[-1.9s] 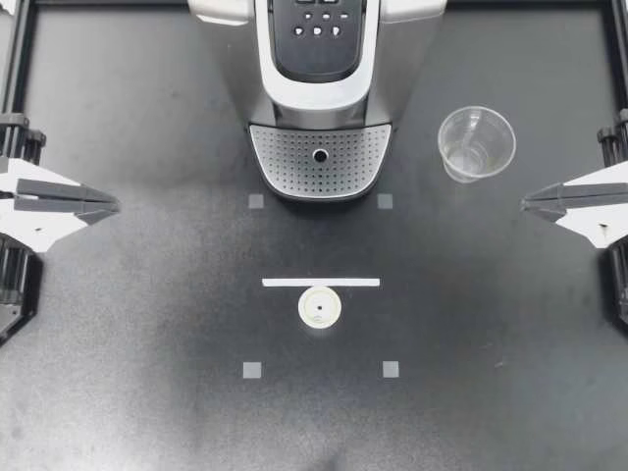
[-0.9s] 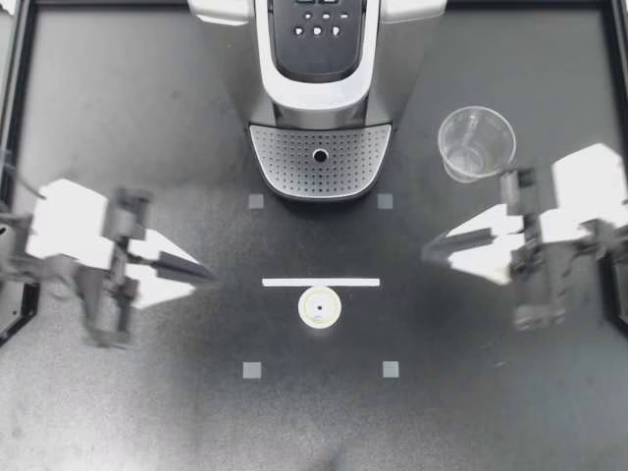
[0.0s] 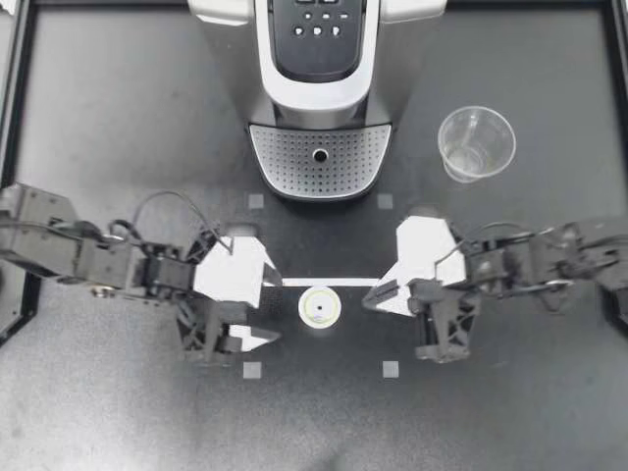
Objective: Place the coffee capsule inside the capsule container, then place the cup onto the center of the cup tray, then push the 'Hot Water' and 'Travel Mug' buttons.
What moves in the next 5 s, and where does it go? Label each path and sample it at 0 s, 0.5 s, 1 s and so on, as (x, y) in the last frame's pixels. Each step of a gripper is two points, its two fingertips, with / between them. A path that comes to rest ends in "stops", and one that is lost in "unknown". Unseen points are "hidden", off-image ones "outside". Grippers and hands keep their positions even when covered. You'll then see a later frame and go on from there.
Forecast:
white coffee capsule: (320, 307) (320, 307) (320, 307) (321, 307) (323, 306) (323, 306) (322, 303) (313, 295) (304, 287) (298, 283) (298, 283)
robot's left gripper: (275, 276)/(270, 339) (291, 275)/(283, 338) (303, 274)/(297, 336) (318, 272)/(312, 334) (326, 272)/(319, 334) (325, 274)/(320, 333) (322, 282)/(318, 324) (301, 269)/(297, 315) (296, 257)/(293, 305) stops
robot's right gripper: (373, 299)/(373, 294) (361, 302)/(361, 298) (355, 304)/(355, 300) (350, 305)/(350, 301) (350, 306)/(349, 302) (349, 306)/(349, 302) (348, 305)/(348, 300) (359, 201)/(359, 197) (374, 106)/(376, 102) (364, 92)/(365, 88) (369, 24)/(371, 19)

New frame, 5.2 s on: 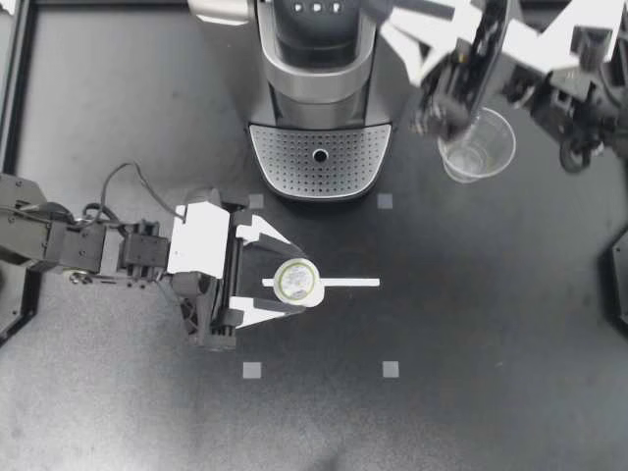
white coffee capsule: (298, 283) (301, 277) (296, 218) (282, 114) (293, 100) (307, 99) (310, 102) (312, 95) (317, 90) stops
coffee machine lid with silver handle: (317, 43) (317, 28) (317, 18) stops
robot's left gripper: (296, 258)/(293, 306) (300, 250)/(294, 301) (296, 190)/(284, 247) (269, 80)/(265, 139) (294, 70)/(281, 126) (313, 72)/(297, 127) (316, 76)/(298, 127) (319, 50)/(300, 120) (317, 58)/(295, 132) (310, 105)/(291, 182) (246, 172)/(241, 257)

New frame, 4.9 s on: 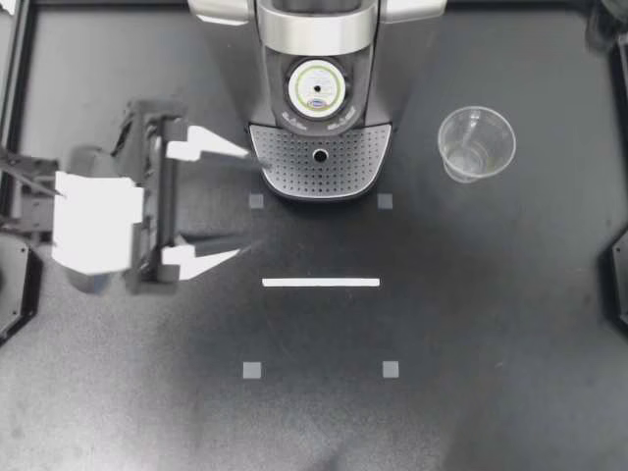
coffee machine lid with silver handle: (317, 18) (317, 19) (317, 21) (317, 43) (317, 41) (317, 49) stops
robot's left gripper: (256, 159)/(250, 246) (224, 214)/(216, 289) (206, 226)/(196, 298) (206, 230)/(195, 302) (207, 231)/(196, 302) (208, 232)/(197, 303) stops
robot's right gripper: outside outside outside outside (376, 8)/(377, 4) (380, 35)/(381, 32) (466, 129)/(468, 128) (533, 142)/(539, 142) (533, 139)/(560, 143) (521, 136)/(549, 140) (511, 137)/(541, 142)

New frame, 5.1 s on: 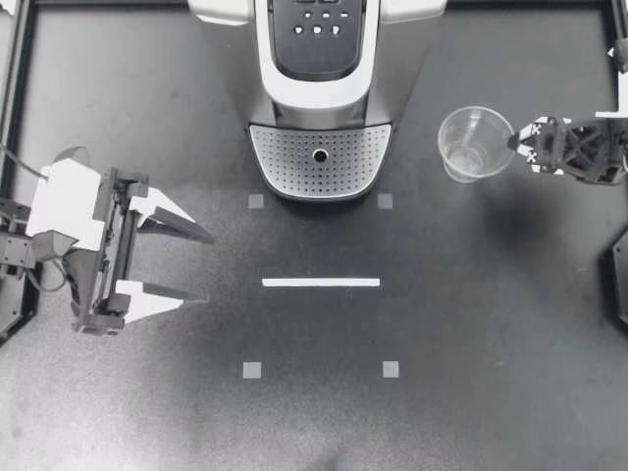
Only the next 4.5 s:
clear plastic cup: (476, 144) (478, 143) (472, 144) (413, 143) (361, 142) (342, 141) (336, 139) stops
robot's left gripper: (205, 235)/(196, 302) (205, 235)/(196, 302) (204, 235)/(195, 302) (203, 236)/(195, 303) (201, 237)/(192, 304) (199, 238)/(190, 304) (199, 238)/(190, 304) (199, 238)/(190, 304) (199, 236)/(190, 303) (209, 210)/(202, 279)
robot's right gripper: (511, 138)/(540, 142) (507, 141)/(523, 143) (510, 135)/(513, 136) (439, 141)/(441, 142) (385, 127)/(388, 127) (378, 129)/(381, 129) (362, 123)/(379, 126) (359, 121)/(384, 126) (397, 132)/(421, 132) (418, 183)/(426, 146)

